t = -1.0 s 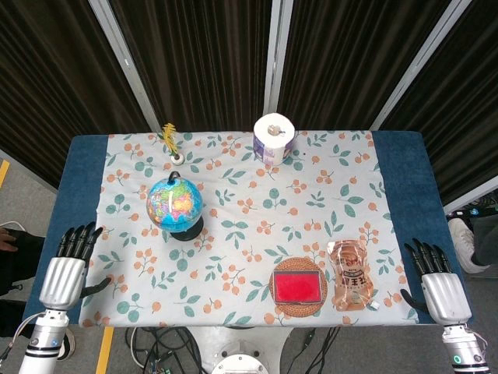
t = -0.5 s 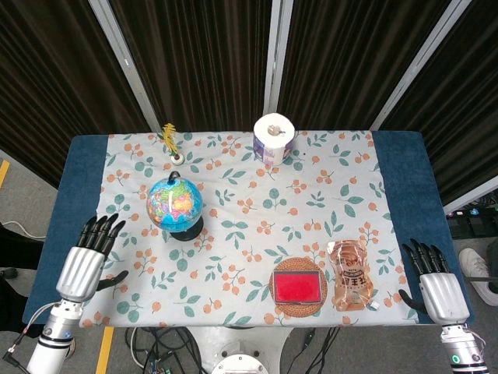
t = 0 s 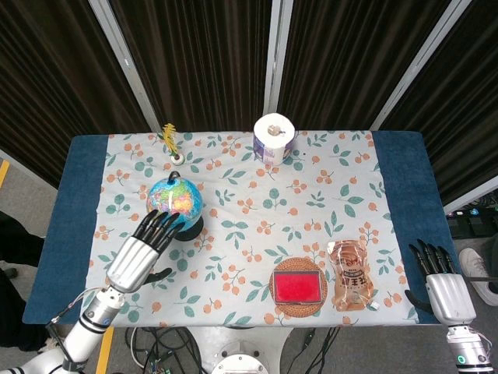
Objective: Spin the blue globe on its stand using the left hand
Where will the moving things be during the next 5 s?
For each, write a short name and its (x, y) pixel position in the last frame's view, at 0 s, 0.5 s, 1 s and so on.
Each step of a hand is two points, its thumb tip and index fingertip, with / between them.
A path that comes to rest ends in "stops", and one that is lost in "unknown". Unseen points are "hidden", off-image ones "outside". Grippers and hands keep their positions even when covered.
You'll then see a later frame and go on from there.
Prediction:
left robot hand: (170, 270)/(184, 224) (170, 269)/(183, 222) (147, 268)/(153, 218) (144, 266)/(148, 217) (161, 263)/(171, 216) (161, 261)/(171, 214) (148, 259)/(152, 211) (137, 258)/(136, 209) (164, 261)/(176, 215) (155, 258)/(162, 210) (120, 261)/(116, 212)

